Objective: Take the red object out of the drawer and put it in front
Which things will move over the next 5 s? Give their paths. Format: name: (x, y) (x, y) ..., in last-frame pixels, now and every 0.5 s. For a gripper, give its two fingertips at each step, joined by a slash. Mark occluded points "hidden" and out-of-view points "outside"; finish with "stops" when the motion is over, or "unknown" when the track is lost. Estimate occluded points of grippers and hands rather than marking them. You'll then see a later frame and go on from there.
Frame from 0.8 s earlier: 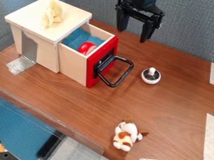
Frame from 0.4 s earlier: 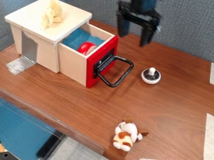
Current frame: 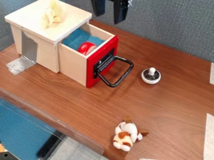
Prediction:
red and white toy sushi: (88, 51) (88, 51) (88, 51) (88, 51) (90, 53) (91, 50) (92, 43) (107, 48) (135, 68) (152, 91) (162, 104)
wooden drawer with red front and black handle: (92, 55) (92, 55) (92, 55) (92, 55) (94, 57) (95, 57) (95, 57) (97, 58) (100, 59) stops
black robot gripper: (99, 15)/(118, 23) (88, 22)/(106, 32) (80, 31)/(96, 41) (76, 41)/(91, 52) (78, 46)/(92, 57) (81, 44)/(94, 52) (83, 36)/(95, 42) (98, 40)/(110, 47) (129, 58)/(141, 67) (146, 82)/(158, 92) (156, 96)/(169, 106)

